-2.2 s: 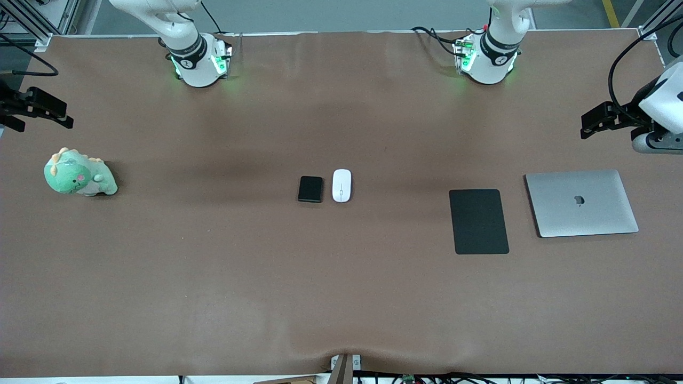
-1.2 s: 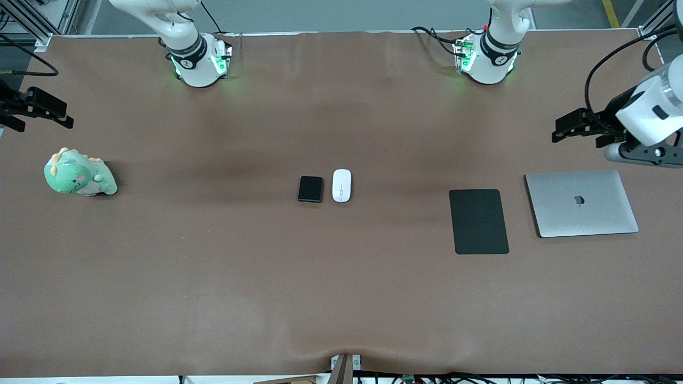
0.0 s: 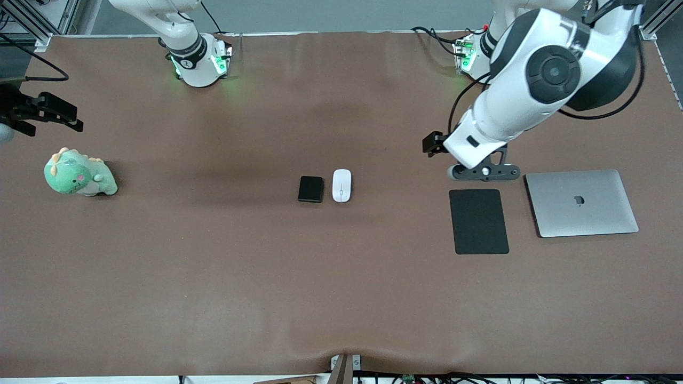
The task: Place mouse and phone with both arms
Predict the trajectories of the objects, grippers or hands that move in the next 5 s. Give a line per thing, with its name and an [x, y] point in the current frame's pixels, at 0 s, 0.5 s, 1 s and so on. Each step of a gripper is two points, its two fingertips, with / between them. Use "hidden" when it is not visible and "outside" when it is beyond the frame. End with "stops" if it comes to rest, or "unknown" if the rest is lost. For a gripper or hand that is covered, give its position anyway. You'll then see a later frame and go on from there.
white computer mouse: [341, 186] [341, 186] [341, 186] [341, 186] [341, 186] [341, 186] [341, 186] [341, 186] [341, 186] [346, 189] [354, 195]
robot's left gripper: [431, 154]/[469, 154] [397, 164]/[433, 162] [369, 168]/[402, 166] [355, 171]/[386, 171] [344, 174]/[373, 175] [333, 179]/[361, 179] [331, 185]/[358, 185] [328, 186]/[355, 187] [329, 187]/[355, 187] [332, 188]/[348, 188] [331, 193]/[349, 193]
robot's right gripper: [37, 132]/[81, 128] [43, 136]/[86, 132] [60, 149]/[101, 144] [71, 156]/[110, 152] [88, 164]/[125, 160] [110, 169]/[146, 167] [126, 172]/[161, 172] [143, 177]/[177, 177] [157, 176]/[190, 176] [167, 177]/[200, 178] [205, 180]/[238, 182]

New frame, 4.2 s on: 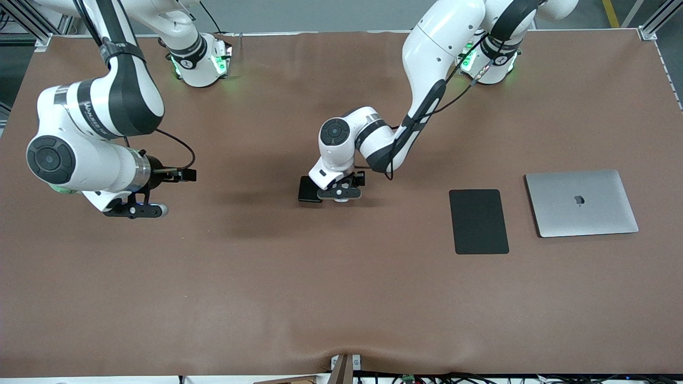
white computer mouse: [341, 186] [349, 191] [357, 197] [383, 208] hidden hidden [502, 212] [492, 211] [482, 210] stops
small black phone: [311, 189] [311, 189] [311, 189] [311, 189] [311, 189] [311, 189] [311, 189] [311, 189] [303, 192] [280, 197] [249, 197]
robot's left gripper: [330, 187]/[354, 187] [331, 189]/[348, 189] [336, 195]/[353, 194] [369, 208]/[388, 206] [423, 226]/[443, 222] [467, 219]/[488, 219] [498, 212]/[518, 214] [480, 211]/[498, 214] [473, 210]/[490, 211] [468, 214]/[485, 215] [465, 214]/[492, 216]
robot's right gripper: [159, 176]/[193, 177] [178, 177]/[211, 178] [221, 183]/[253, 185] [246, 191]/[276, 193] [280, 187]/[308, 189] [294, 191]/[321, 193] [298, 190]/[324, 192] [301, 188]/[323, 190] [295, 188]/[317, 190] [268, 195]/[290, 198] [241, 194]/[263, 198]

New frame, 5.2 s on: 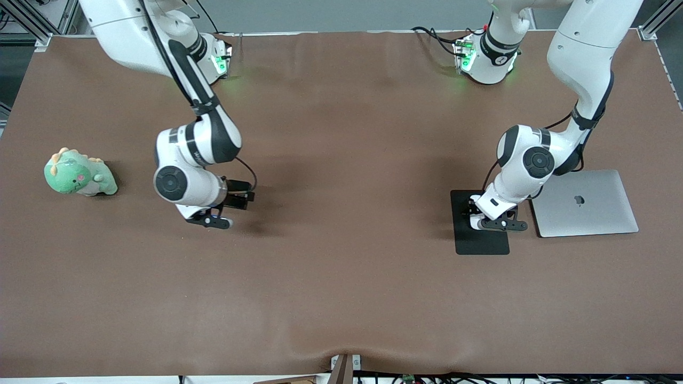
small black phone: [237, 196] [212, 191] [187, 186] [172, 181] [164, 178] stops
robot's left gripper: [466, 216]/[493, 218] [476, 216]/[505, 217] [494, 209]/[528, 210] [515, 192]/[553, 191] [535, 174]/[576, 173] [561, 143]/[605, 141] [574, 134]/[619, 134] [565, 131]/[611, 132] [588, 121]/[634, 120] [577, 127]/[622, 127] [576, 126]/[621, 128]
robot's right gripper: [226, 192]/[249, 196] [194, 187]/[217, 191] [171, 184]/[193, 185] [157, 182]/[179, 181] [153, 178]/[174, 177] [153, 175]/[174, 174] [150, 175]/[175, 173] [129, 187]/[157, 185] [112, 198]/[143, 195] [82, 196]/[119, 191] [57, 196]/[96, 189]

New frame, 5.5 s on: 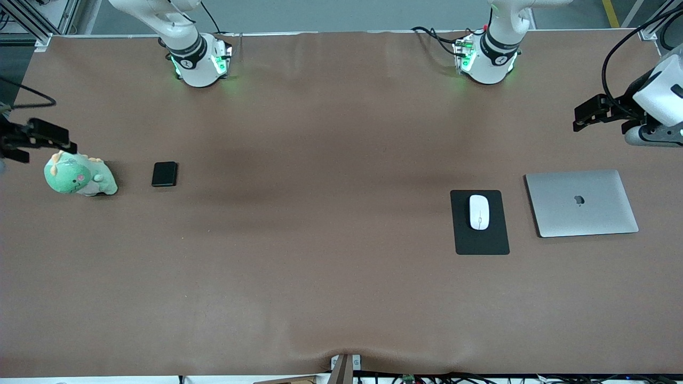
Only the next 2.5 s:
robot's right gripper: [31, 159]/[75, 150] [22, 130]/[65, 123] [17, 117]/[62, 111] stops

